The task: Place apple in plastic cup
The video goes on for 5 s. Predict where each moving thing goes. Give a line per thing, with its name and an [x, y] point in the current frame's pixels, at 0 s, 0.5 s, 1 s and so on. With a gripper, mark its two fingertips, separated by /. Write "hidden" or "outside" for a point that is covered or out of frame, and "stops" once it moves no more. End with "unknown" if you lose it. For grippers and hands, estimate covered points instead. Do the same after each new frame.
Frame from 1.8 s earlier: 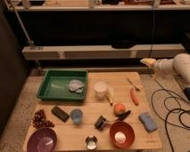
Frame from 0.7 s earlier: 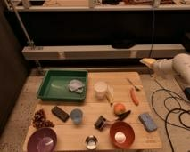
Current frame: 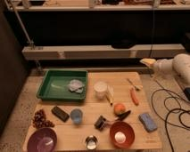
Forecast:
robot's right gripper: [150, 77]/[141, 62] [151, 76]/[136, 64] [156, 86]/[137, 78] [157, 95]/[137, 88] [155, 97]/[134, 91] [139, 107]/[121, 107] [129, 109]/[113, 113] [126, 109]/[112, 116] [126, 108]/[112, 117] [127, 106]/[113, 115] [127, 103]/[113, 111]

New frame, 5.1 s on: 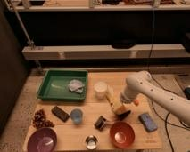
red-orange apple: [120, 109] [118, 109] [116, 109] [119, 101] [110, 97] [91, 98] [81, 103] [78, 106] [78, 110] [77, 113] [77, 114]
robot's right gripper: [127, 103]/[113, 111] [122, 105]/[114, 109] [115, 107]/[114, 107] [116, 100]/[115, 101] [110, 96]/[109, 96] [89, 98]/[88, 98] [78, 102]/[77, 103] [76, 105]/[76, 106] [76, 109]/[74, 113] [77, 106]/[71, 119] [76, 106]/[71, 119]

